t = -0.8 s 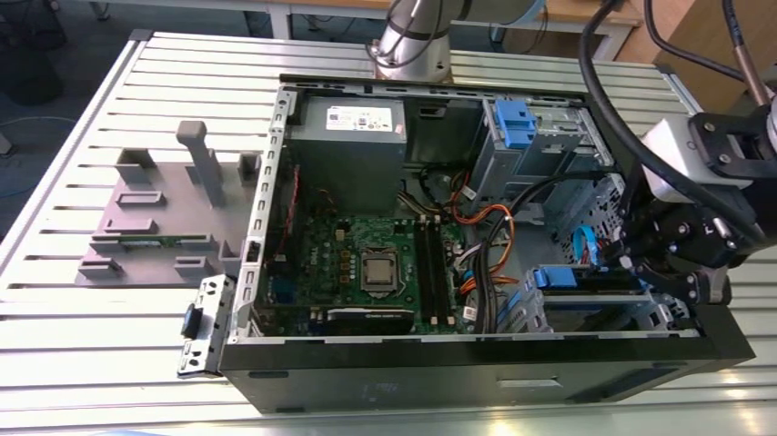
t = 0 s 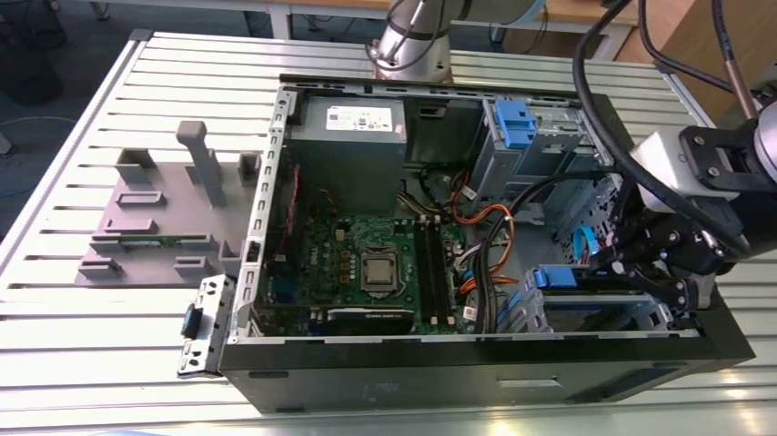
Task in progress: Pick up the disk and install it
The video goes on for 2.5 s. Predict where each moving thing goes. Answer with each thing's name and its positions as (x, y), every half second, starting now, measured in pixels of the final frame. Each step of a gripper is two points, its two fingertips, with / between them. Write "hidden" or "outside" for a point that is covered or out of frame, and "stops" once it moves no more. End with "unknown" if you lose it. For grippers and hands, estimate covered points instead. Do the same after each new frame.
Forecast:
gripper: (599, 263)/(599, 264) (598, 266)/(598, 266) (599, 266)/(600, 267) (608, 259)/(608, 260) (618, 251)/(619, 251) (630, 241)/(631, 242)

